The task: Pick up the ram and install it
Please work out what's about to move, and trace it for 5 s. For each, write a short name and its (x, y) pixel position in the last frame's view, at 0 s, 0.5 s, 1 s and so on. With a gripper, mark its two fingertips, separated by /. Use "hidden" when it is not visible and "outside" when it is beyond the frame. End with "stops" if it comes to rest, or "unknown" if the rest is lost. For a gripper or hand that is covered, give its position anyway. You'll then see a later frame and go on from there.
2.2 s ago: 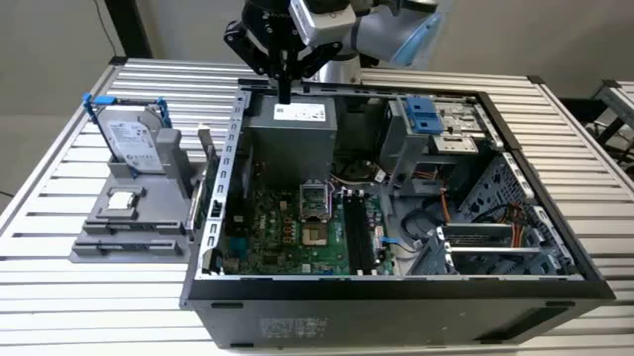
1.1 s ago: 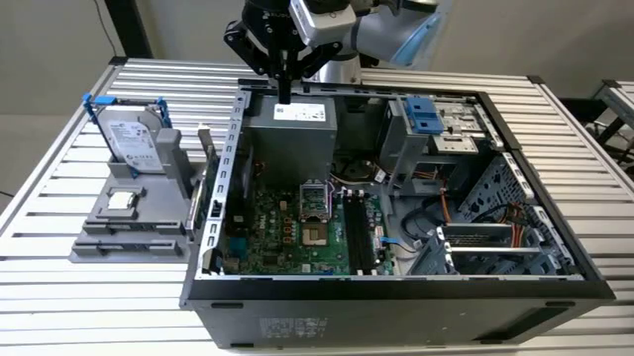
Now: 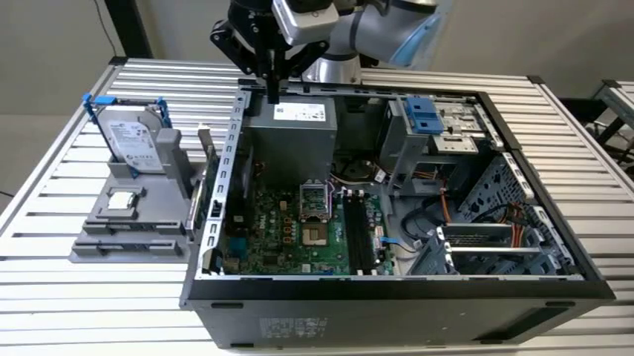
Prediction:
gripper: (275, 101)/(275, 101) (267, 100)/(267, 100) (259, 100)/(259, 100) (251, 100)/(251, 100) (242, 100)/(242, 100) (233, 100)/(233, 100) (225, 99)/(225, 99) (217, 99)/(217, 99) (209, 99)/(209, 99) (201, 99)/(201, 99) (194, 98)/(194, 98)

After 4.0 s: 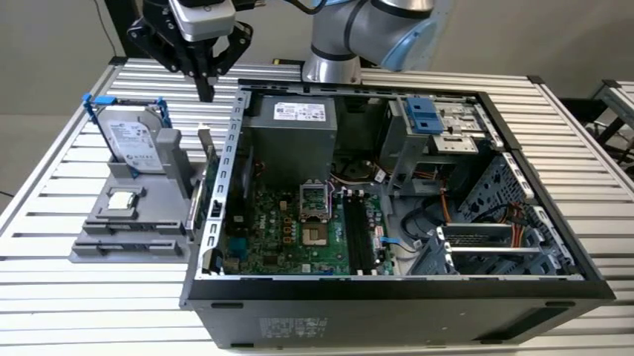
gripper: (209, 99)/(209, 99) (201, 99)/(201, 99) (194, 98)/(194, 98) (188, 98)/(188, 98) (183, 98)/(183, 98) (177, 98)/(177, 98) (172, 98)/(172, 98) (166, 98)/(166, 98) (160, 97)/(160, 97) (155, 97)/(155, 97) (150, 97)/(150, 97)

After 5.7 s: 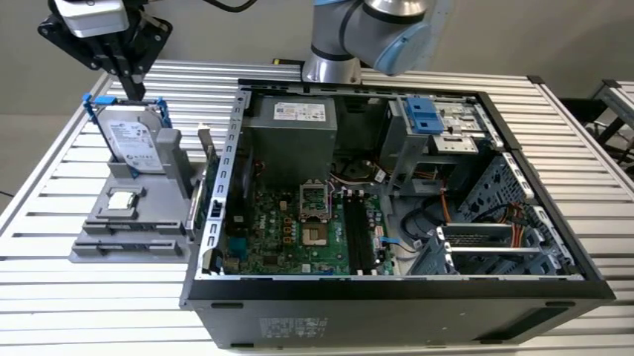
gripper: (139, 97)/(139, 97) (130, 97)/(130, 97) (122, 97)/(122, 97) (114, 96)/(114, 96) (108, 96)/(108, 96) (104, 96)/(104, 96) (102, 96)/(102, 96) (102, 96)/(102, 96) (100, 100)/(100, 100) (97, 107)/(97, 107) (93, 114)/(93, 114)

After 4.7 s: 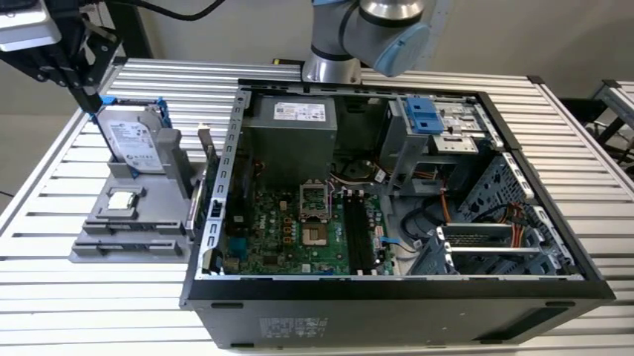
gripper: (95, 109)/(95, 109) (91, 116)/(91, 116) (87, 124)/(87, 124) (83, 129)/(83, 129) (76, 130)/(76, 130) (70, 134)/(70, 134) (65, 139)/(65, 139) (62, 144)/(62, 144) stops

